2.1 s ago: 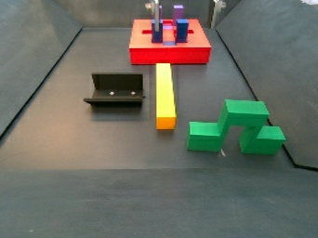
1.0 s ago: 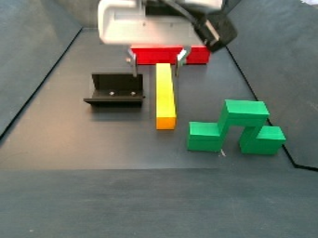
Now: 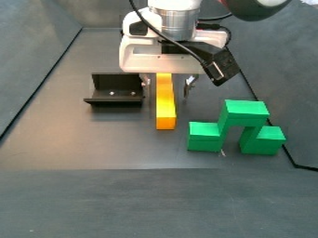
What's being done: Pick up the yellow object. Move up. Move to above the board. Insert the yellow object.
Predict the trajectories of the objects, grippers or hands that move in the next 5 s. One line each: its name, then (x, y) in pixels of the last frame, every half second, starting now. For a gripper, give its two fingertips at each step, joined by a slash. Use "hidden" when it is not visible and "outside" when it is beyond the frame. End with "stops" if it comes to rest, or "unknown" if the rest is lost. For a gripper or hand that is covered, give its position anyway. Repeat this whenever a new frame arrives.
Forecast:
long yellow bar: (165, 95) (168, 95) (170, 95) (170, 89) (169, 80) (169, 73) hidden hidden hidden hidden hidden
gripper: (149, 95)/(183, 96) (158, 94)/(173, 95) (160, 95)/(175, 95) (160, 94)/(175, 94) (158, 90)/(173, 91) (159, 54)/(177, 55) outside outside outside outside outside

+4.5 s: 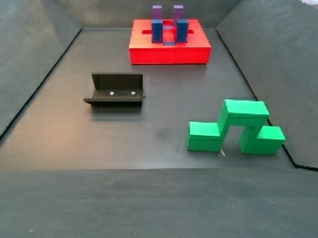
long yellow bar: hidden hidden hidden (172, 3) (171, 8) (171, 10) (170, 11) (171, 10) (171, 11) (170, 12) (169, 13)
gripper: outside outside outside outside/(172, 0) (162, 6)/(174, 7) (162, 9)/(175, 10) (162, 10)/(174, 11) (162, 9)/(175, 10) (163, 10)/(176, 11) (162, 13)/(175, 13) (161, 12)/(173, 13)

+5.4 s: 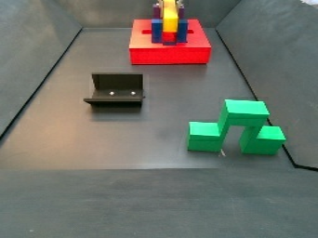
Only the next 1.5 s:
long yellow bar: (170, 15) (170, 18) (170, 23) (169, 27)
gripper: (162, 15)/(174, 16) (163, 18)/(174, 19) (162, 22)/(174, 22) (162, 28)/(173, 28)

